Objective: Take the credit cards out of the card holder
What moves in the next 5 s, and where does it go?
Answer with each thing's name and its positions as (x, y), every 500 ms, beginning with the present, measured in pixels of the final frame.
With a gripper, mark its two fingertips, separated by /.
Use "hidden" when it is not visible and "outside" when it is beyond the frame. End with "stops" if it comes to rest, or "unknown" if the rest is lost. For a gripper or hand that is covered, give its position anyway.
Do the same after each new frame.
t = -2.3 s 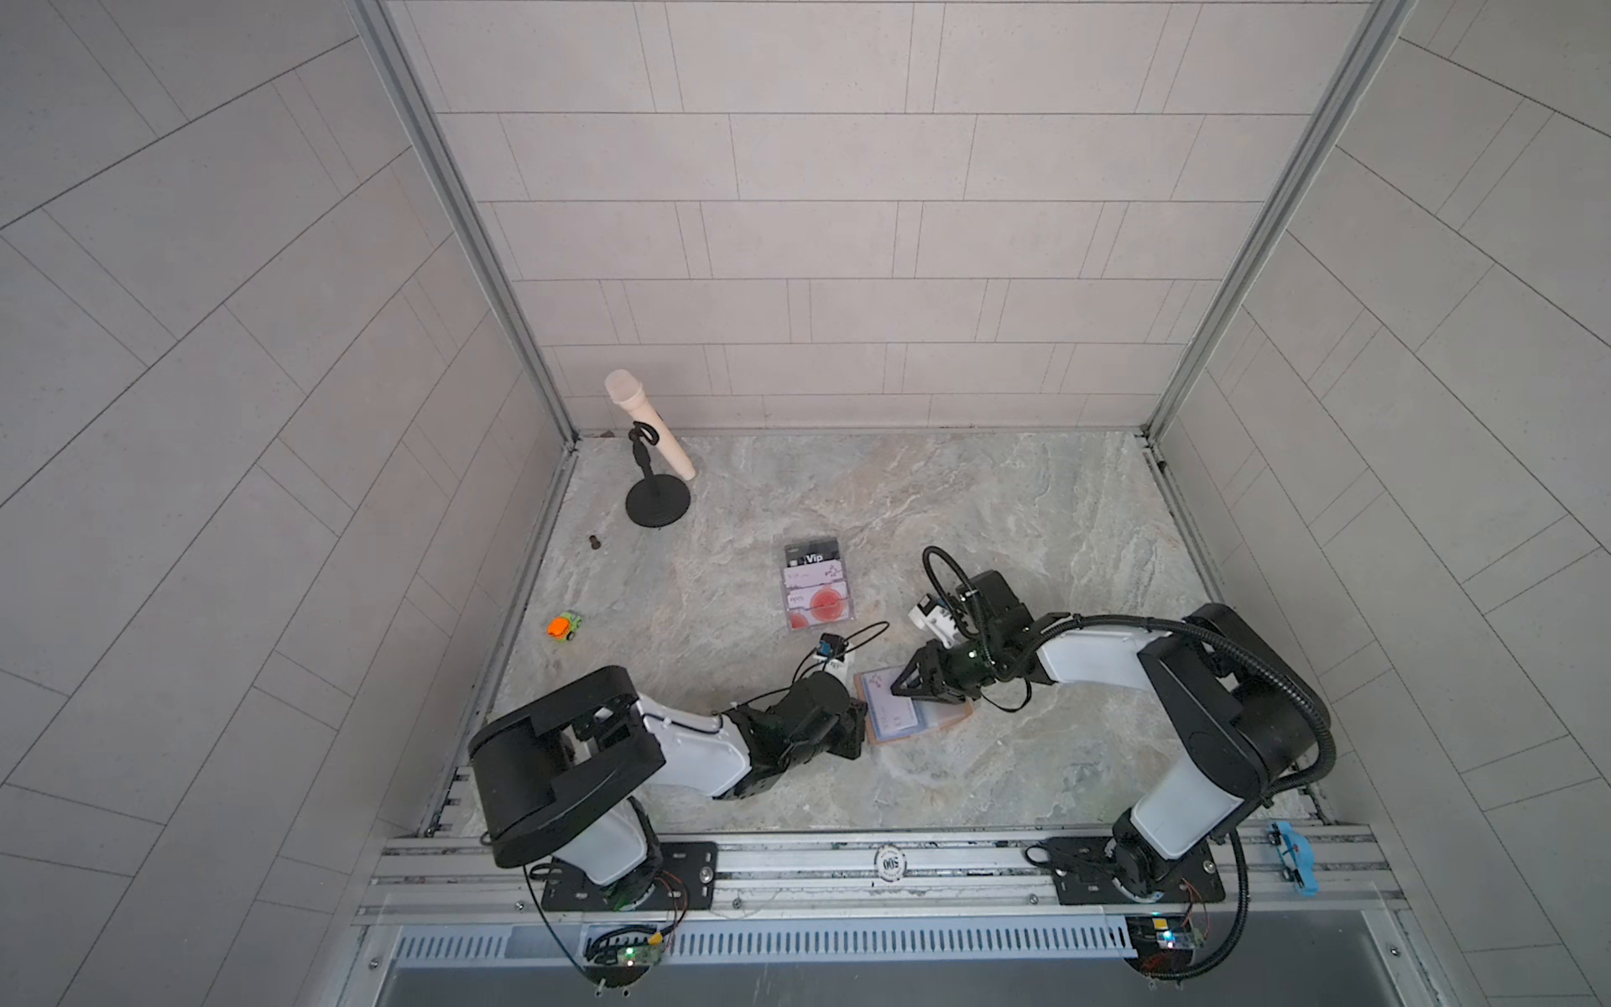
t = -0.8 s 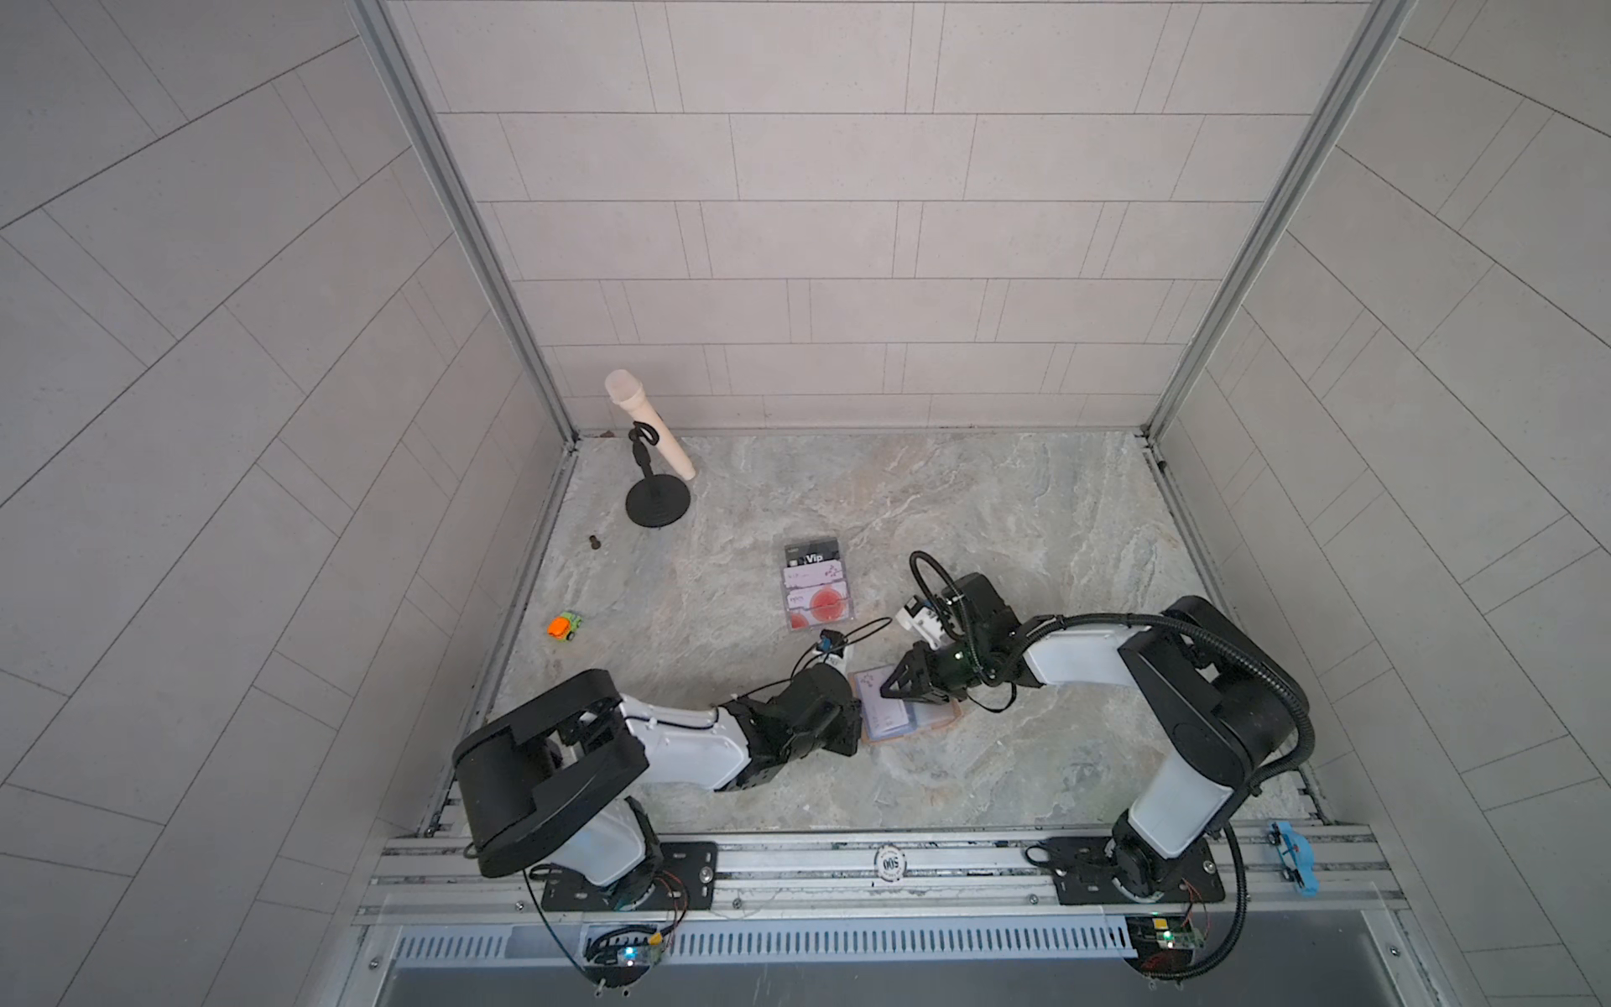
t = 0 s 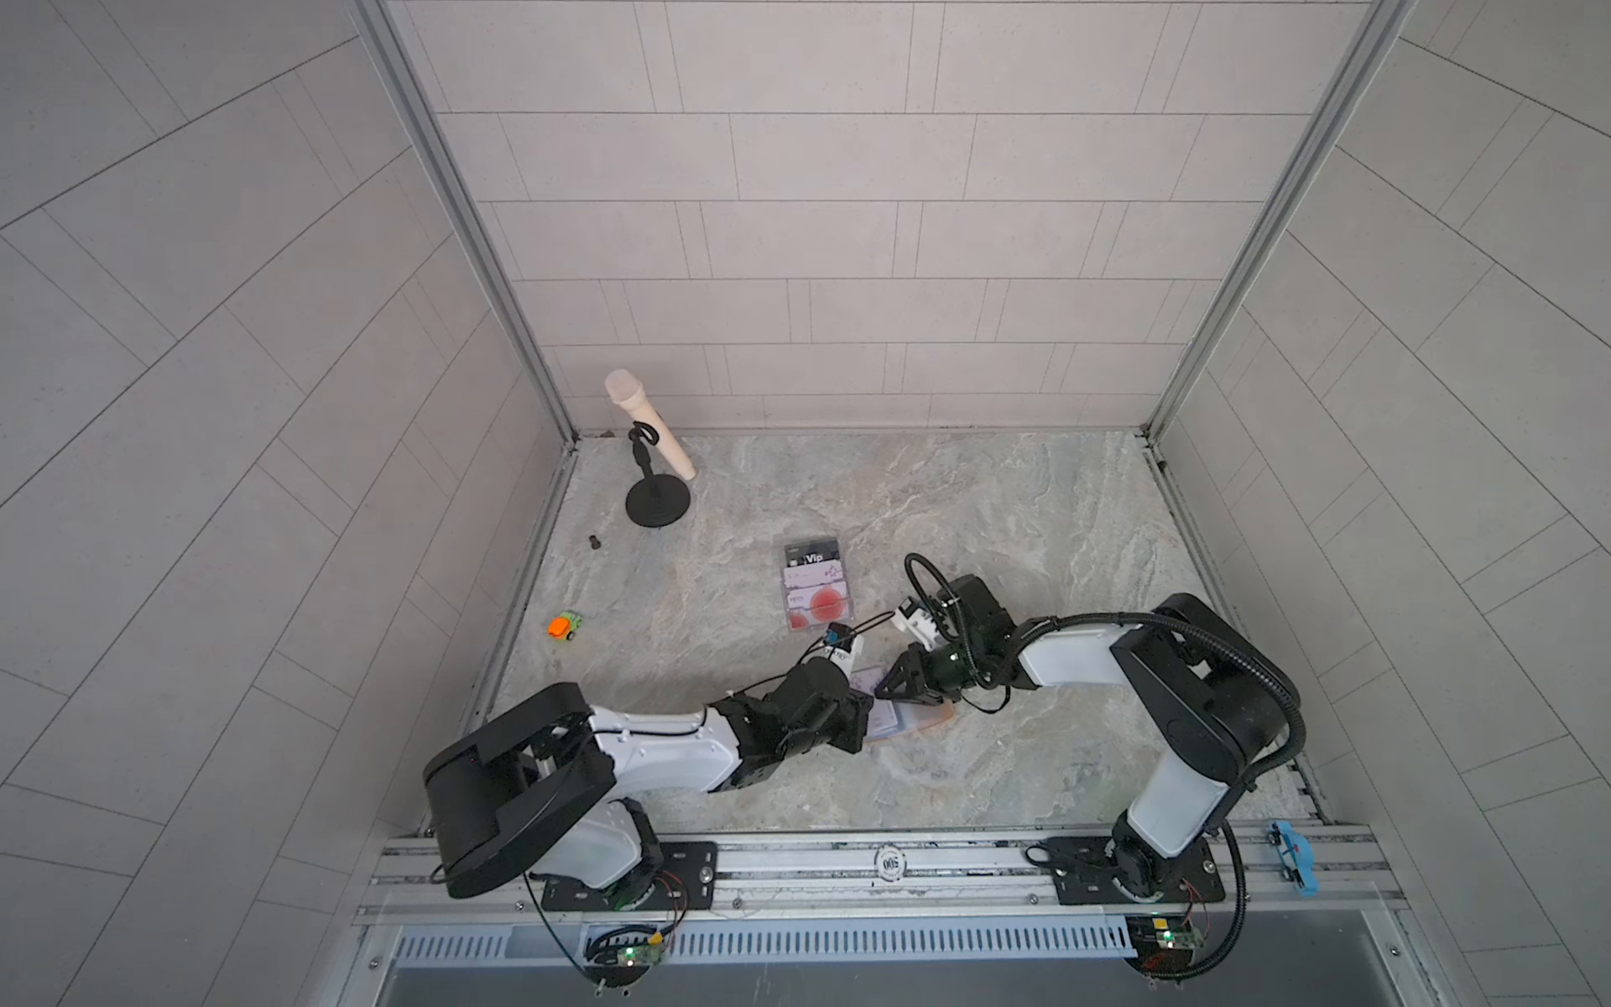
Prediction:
right gripper: (873, 697)/(876, 690) (872, 696)/(875, 689) (873, 693)/(874, 685) (879, 685)/(880, 678) (888, 674)/(890, 666) (897, 662)/(899, 654) (876, 672)/(879, 662) (857, 687)/(859, 679) (866, 682)/(868, 675) stops

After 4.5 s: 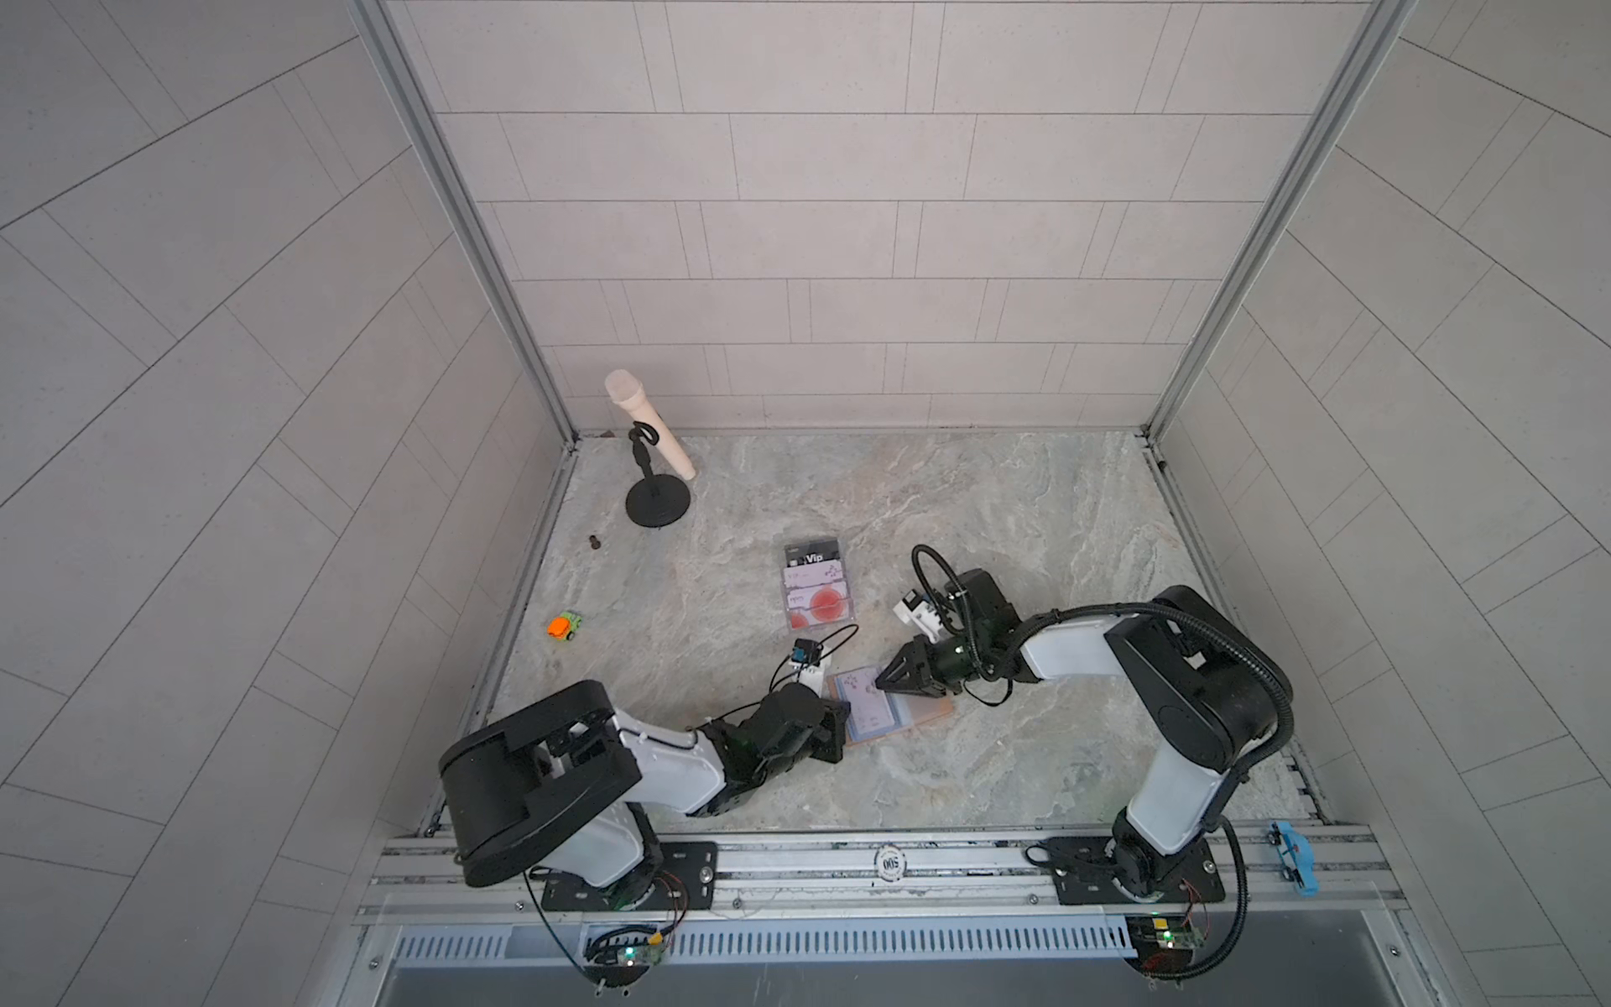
pale pink credit card: (866, 702) (866, 702) (866, 702) (866, 702) (866, 702) (868, 697) (878, 692) (896, 682) (912, 653) (919, 618) (917, 601)
left gripper: (848, 712)/(846, 702) (848, 712)/(846, 702) (849, 712)/(847, 702) (851, 710)/(848, 700) (851, 710)/(848, 700) (853, 710)/(851, 700) (853, 710)/(851, 700) (853, 710)/(851, 700) (859, 705)/(863, 690) (868, 694)/(872, 675) (893, 667)/(871, 652)
right gripper: (873, 687)/(876, 680) (876, 687)/(878, 680) (871, 696)/(873, 686) (866, 700)/(866, 690) (858, 695)/(861, 687) (866, 692)/(868, 685) (878, 687)/(878, 680) (896, 677)/(896, 670) (911, 650)/(911, 642) (919, 615)/(919, 608) (917, 599)/(920, 591)

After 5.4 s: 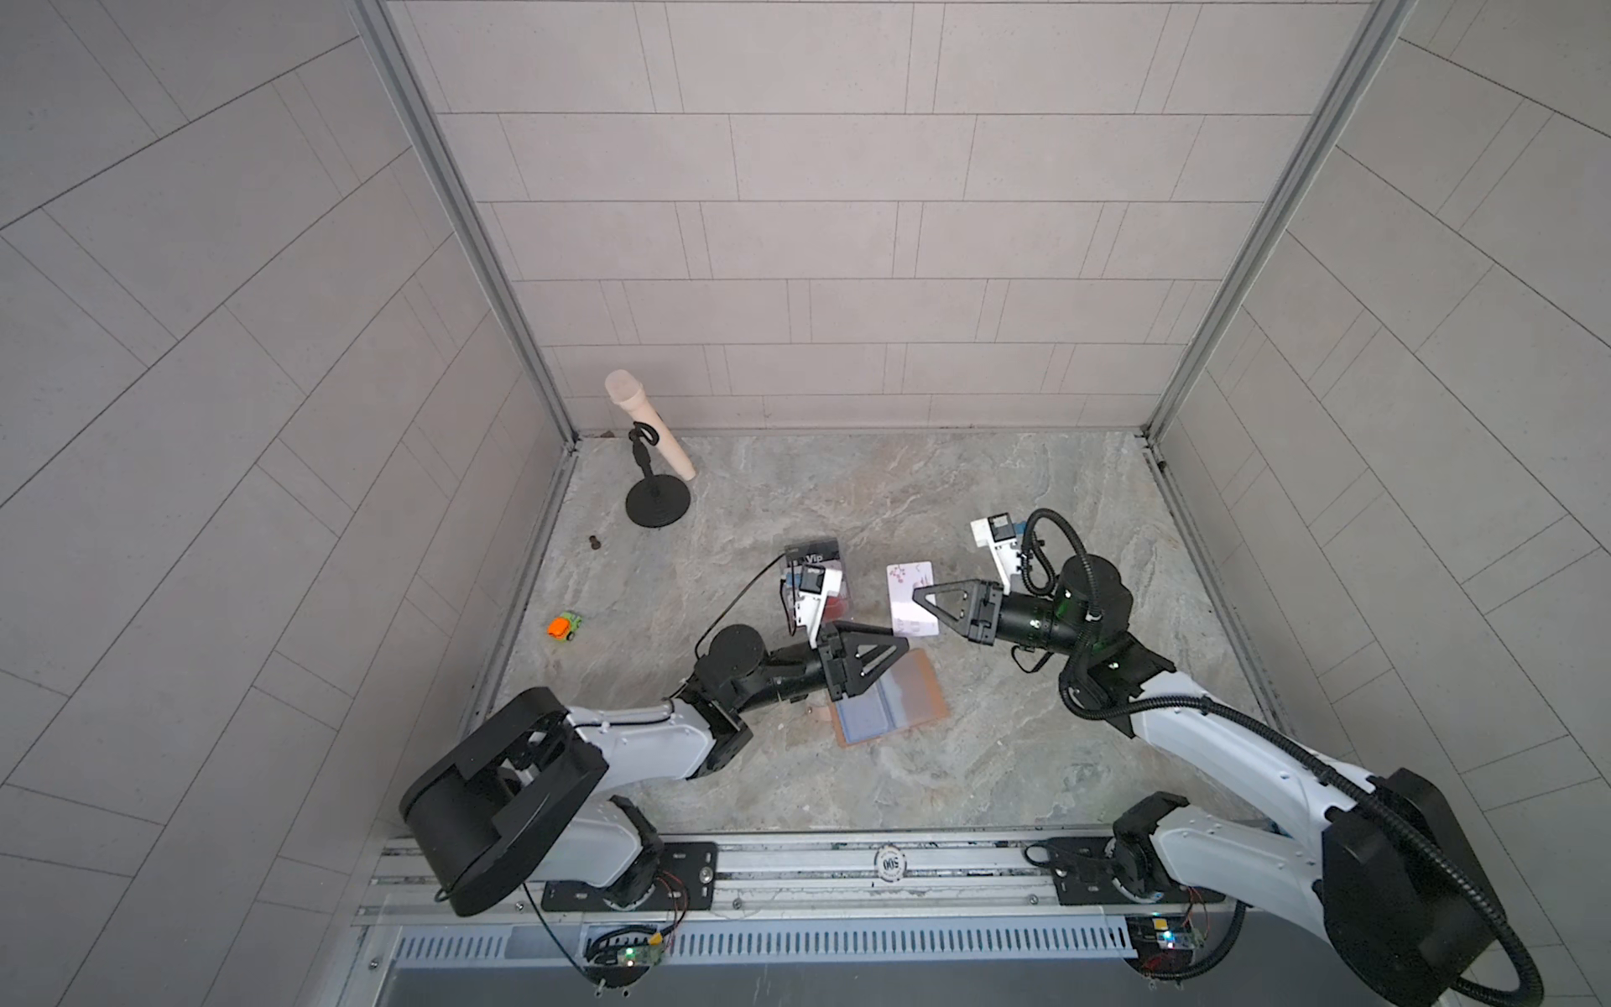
pale pink credit card: (911, 599) (914, 607) (892, 591) (869, 576) (833, 571) (820, 576) stops
left gripper: (909, 644)/(891, 632) (909, 632)/(896, 624) (887, 612)/(877, 605) (863, 593)/(856, 588) (826, 587)/(821, 579) (805, 584)/(802, 577) (803, 574)/(801, 566) (806, 575)/(804, 567) (809, 578)/(807, 570) (809, 581)/(807, 568) (808, 568)/(804, 554)
right gripper: (911, 597)/(914, 589) (914, 604)/(916, 597) (915, 612)/(920, 603) (918, 623)/(926, 613) (934, 652)/(939, 642) (937, 650)/(942, 639) (939, 650)/(944, 639) (939, 650)/(944, 639) (937, 650)/(942, 639) (936, 650)/(941, 639) (926, 659)/(931, 647)

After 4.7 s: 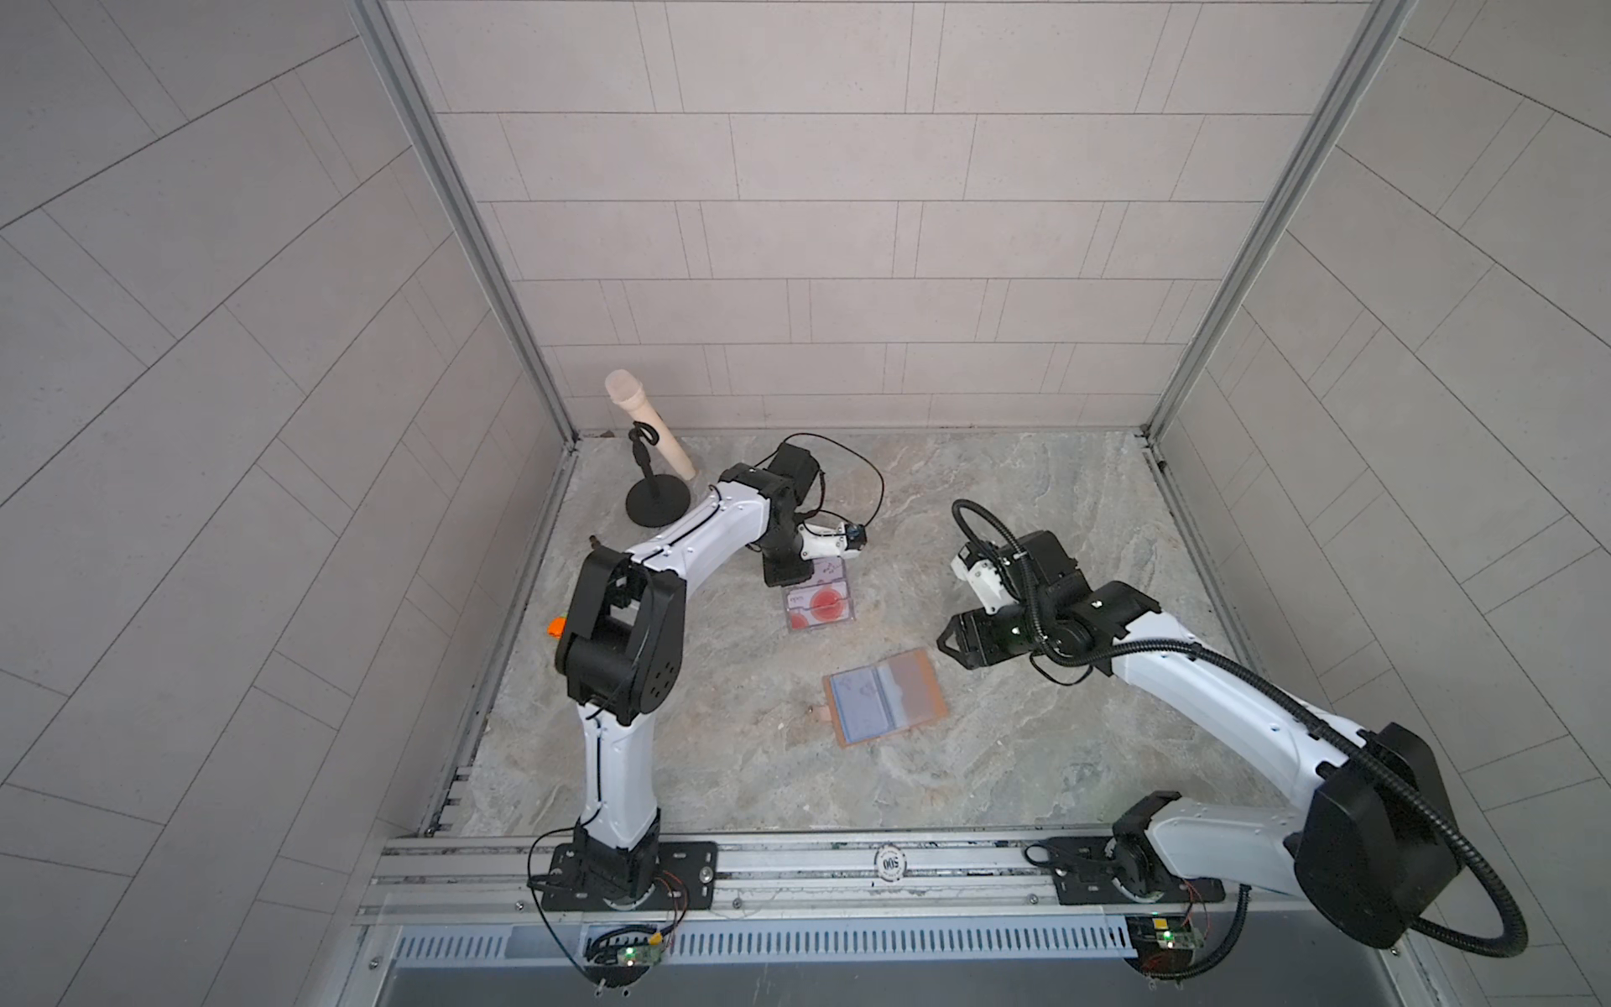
left gripper: (808, 582)/(805, 566) (808, 559)/(803, 546) (828, 629)/(818, 619) (826, 673)/(818, 662) (823, 717)/(818, 705) stops
right gripper: (936, 650)/(941, 639) (919, 665)/(924, 652) (901, 667)/(906, 655) (894, 672)/(896, 658) (886, 677)/(886, 662) (851, 700)/(846, 680) (843, 705)/(838, 685) (841, 710)/(833, 690) stops

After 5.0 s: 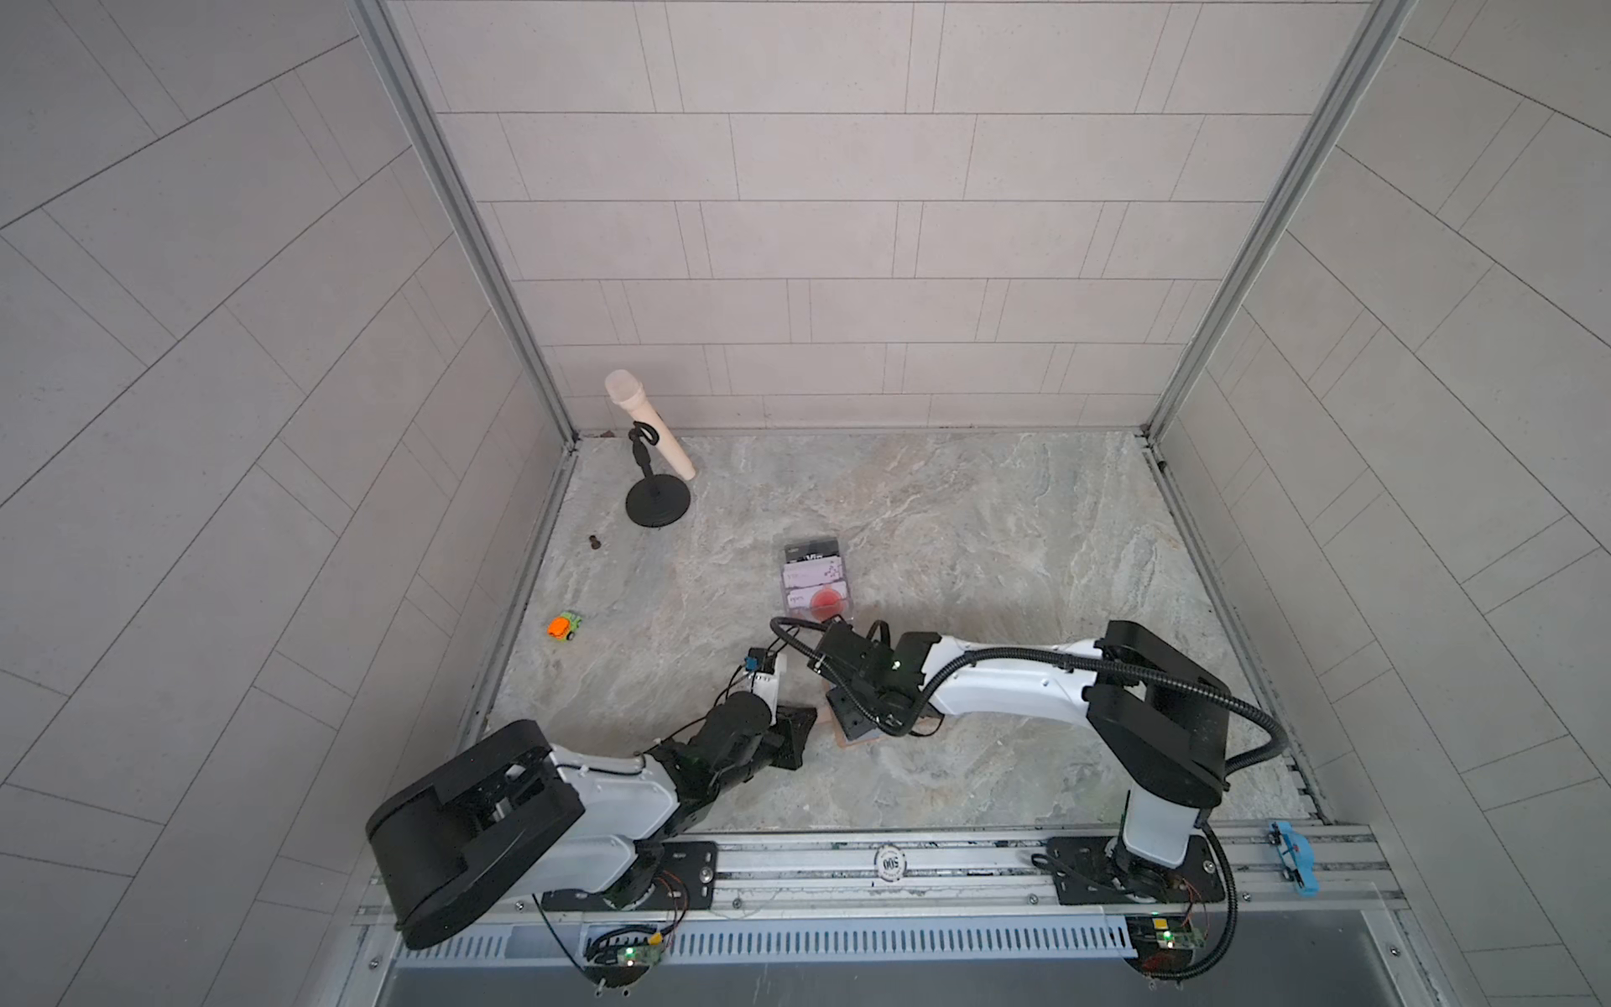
right gripper: (836, 712)/(828, 695) (836, 712)/(828, 697) (841, 705)/(833, 690) (843, 707)/(835, 690) (840, 711)/(832, 694) (836, 715)/(828, 699) (836, 715)/(828, 699) (838, 711)/(831, 693) (843, 705)/(835, 688) (852, 700)/(845, 683) (863, 695)/(856, 680)

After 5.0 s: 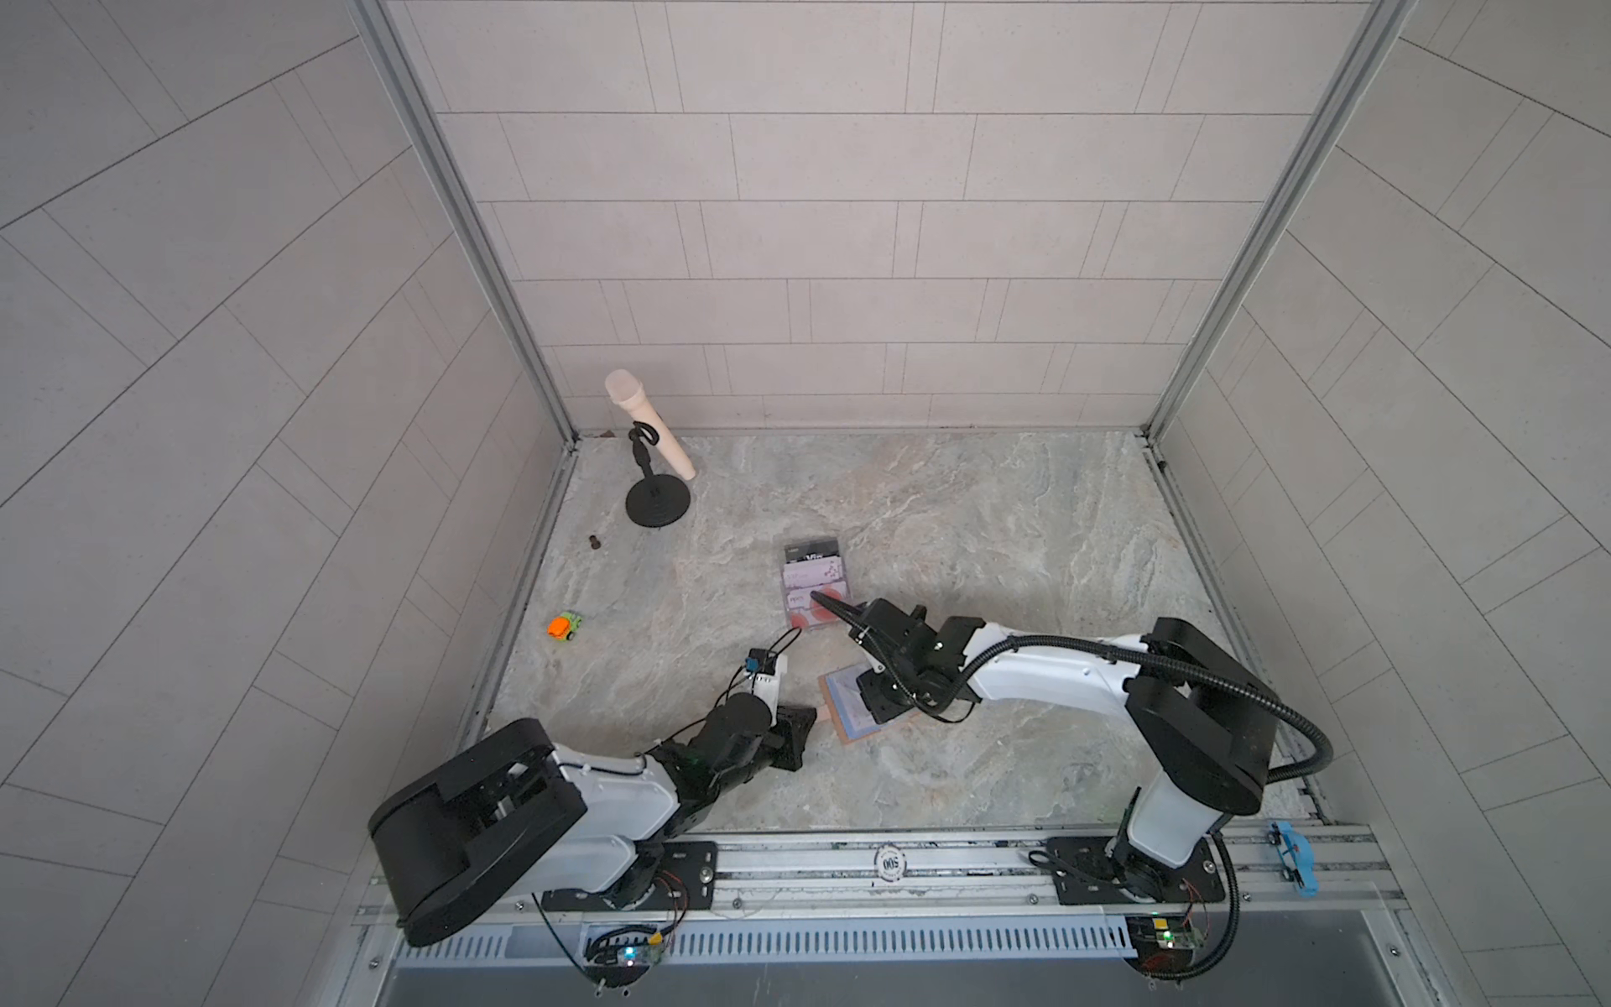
right gripper: (863, 695)/(856, 680) (873, 689)/(865, 671) (846, 707)/(838, 690) (840, 713)/(832, 697) (838, 715)/(831, 700) (840, 705)/(835, 695) (857, 696)/(852, 686) (879, 689)/(875, 678) (901, 682)/(899, 672) (921, 675)/(916, 660) (881, 685)/(878, 667)

